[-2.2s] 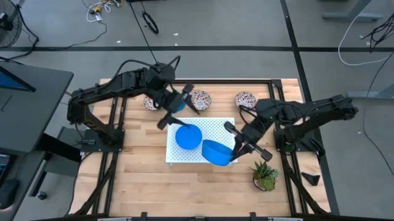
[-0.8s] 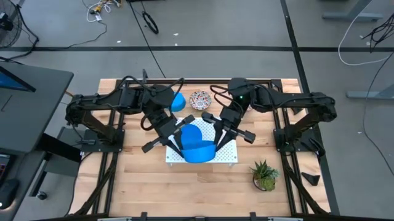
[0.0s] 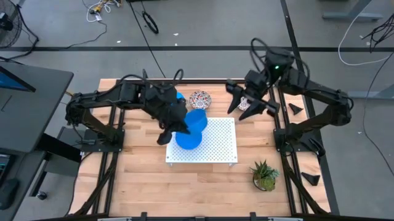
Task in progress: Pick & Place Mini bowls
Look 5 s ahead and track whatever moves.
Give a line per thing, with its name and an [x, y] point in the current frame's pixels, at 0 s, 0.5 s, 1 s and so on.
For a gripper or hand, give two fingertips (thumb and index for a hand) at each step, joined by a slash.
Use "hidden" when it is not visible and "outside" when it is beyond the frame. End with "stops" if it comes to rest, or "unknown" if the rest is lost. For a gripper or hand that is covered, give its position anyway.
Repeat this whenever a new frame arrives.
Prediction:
large blue bowl: [195, 122] [188, 115] [184, 117] [185, 127] [187, 133] [187, 134] [187, 134] [187, 133] [187, 134] hidden hidden
robot's left gripper: [190, 133]/[190, 133] [190, 126]/[190, 126] [189, 128]/[189, 128] [192, 134]/[192, 134] [195, 141]/[195, 141] [194, 143]/[194, 144] [193, 140]/[197, 146] [195, 142]/[199, 148] [199, 150]/[203, 156] [192, 145]/[196, 151] [195, 144]/[200, 150]
robot's right gripper: [239, 119]/[229, 112] [238, 98]/[229, 91] [236, 89]/[229, 83] [236, 85]/[229, 78] [236, 80]/[230, 74] stops

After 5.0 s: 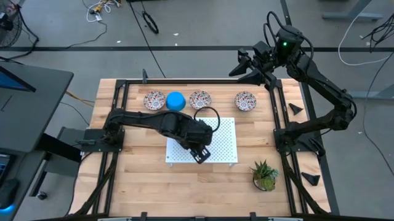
robot's left gripper: [195, 144]/[200, 150] [191, 141]/[196, 147] [192, 142]/[196, 148] [192, 143]/[197, 149] [191, 144]/[195, 150] [190, 137]/[195, 143] [185, 109]/[189, 116] [178, 86]/[180, 92] [166, 69]/[171, 74] [169, 70]/[174, 73] [172, 80]/[177, 83]
robot's right gripper: [236, 81]/[230, 75] [236, 82]/[229, 76] [235, 83]/[229, 76] [235, 83]/[229, 76] [235, 84]/[229, 77] [235, 84]/[229, 77] [235, 85]/[229, 79] [228, 78]/[225, 71] [221, 65]/[222, 59] [214, 67]/[216, 61] [214, 67]/[216, 62]

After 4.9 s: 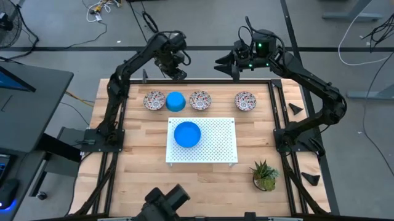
small blue bowl: [175, 101] [175, 101] [177, 101] [181, 99] [187, 94] [193, 92] [194, 92] [190, 93] stops
robot's left gripper: [172, 78]/[176, 81] [174, 86]/[177, 89] [169, 100]/[173, 104] [176, 98]/[179, 101] [182, 93]/[186, 96] [191, 91]/[195, 94] [194, 90]/[197, 93] [186, 89]/[190, 92] [173, 86]/[176, 89] [175, 86]/[178, 88] [178, 80]/[182, 80]
robot's right gripper: [214, 67]/[216, 62] [215, 71]/[217, 65] [216, 71]/[217, 65] [216, 71]/[217, 65] [216, 71]/[217, 66] [216, 71]/[217, 66] [216, 69]/[218, 64] [215, 69]/[219, 65] [207, 72]/[211, 70] [203, 72]/[207, 72] [201, 75]/[205, 75]

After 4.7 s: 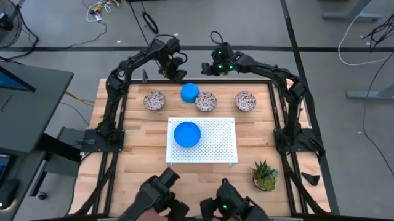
small blue bowl: [190, 93] [190, 93] [190, 93] [192, 92] [193, 91] [193, 92] [190, 92] [191, 88] [197, 84] [199, 86] [195, 89]
hand on the left: [167, 218]/[158, 208] [171, 213]/[159, 203] [173, 217]/[162, 208] [177, 219]/[166, 210] [179, 219]/[169, 209] [178, 219]/[168, 210] [175, 220]/[165, 211] [171, 220]/[163, 213] stops
robot's left gripper: [177, 83]/[181, 84] [178, 82]/[183, 81] [179, 92]/[183, 91] [183, 92]/[187, 91] [186, 91]/[190, 90] [186, 92]/[190, 91] [184, 88]/[188, 86] [183, 90]/[187, 89] stops
robot's right gripper: [202, 72]/[206, 72] [200, 76]/[204, 77] [199, 83]/[203, 83] [197, 85]/[202, 86] [197, 86]/[201, 86] [196, 87]/[200, 87] [193, 88]/[197, 88] [190, 83]/[193, 83] [190, 85]/[193, 85] [190, 85]/[193, 85] [192, 82]/[195, 81]

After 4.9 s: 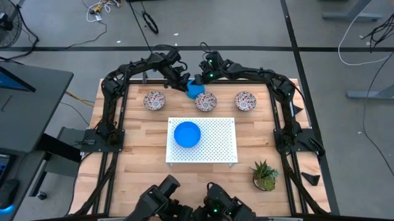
hand on the left: [171, 220]/[164, 215] [172, 219]/[162, 211] [174, 218]/[161, 210] [176, 218]/[163, 210] [179, 218]/[166, 210] [183, 218]/[171, 210] [188, 217]/[175, 209] [192, 216]/[179, 208] stops
hand on the right: outside [219, 218]/[232, 209] [216, 218]/[230, 209] [213, 217]/[227, 209] [210, 215]/[225, 208] [210, 214]/[225, 208] [211, 214]/[226, 208] [210, 215]/[225, 208] [208, 216]/[223, 210] [209, 217]/[223, 211] [212, 217]/[224, 210]
robot's left gripper: [185, 92]/[188, 91] [183, 84]/[186, 84] [180, 84]/[186, 83] [180, 85]/[187, 83] [181, 86]/[187, 84] [185, 87]/[191, 84] [187, 91]/[194, 88] [192, 86]/[198, 82] stops
robot's right gripper: [191, 83]/[194, 82] [201, 82]/[206, 82] [203, 81]/[211, 80] [202, 82]/[210, 82] [199, 83]/[207, 85] [200, 84]/[208, 87] [202, 85]/[210, 89] [202, 86]/[210, 89] [199, 85]/[207, 88] [200, 86]/[207, 89] [201, 87]/[204, 88]

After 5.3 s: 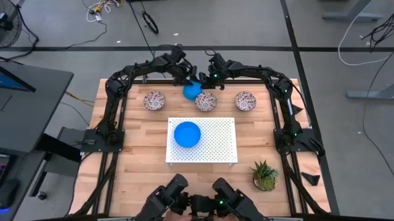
hand on the left: [191, 216]/[178, 207] [189, 215]/[176, 206] [187, 214]/[172, 204] [174, 219]/[161, 209] [170, 214]/[159, 206] [167, 214]/[158, 206] [171, 215]/[162, 207] [177, 215]/[168, 206] [176, 216]/[168, 208] [180, 219]/[172, 211] [182, 220]/[174, 212]
robot's left gripper: [194, 85]/[199, 83] [193, 84]/[198, 82] [193, 81]/[198, 78] [178, 87]/[184, 86] [168, 83]/[174, 83] [170, 81]/[170, 81] [174, 88]/[174, 88] [179, 90]/[179, 90] [181, 90]/[181, 90] [180, 94]/[180, 94] [184, 94]/[184, 94]

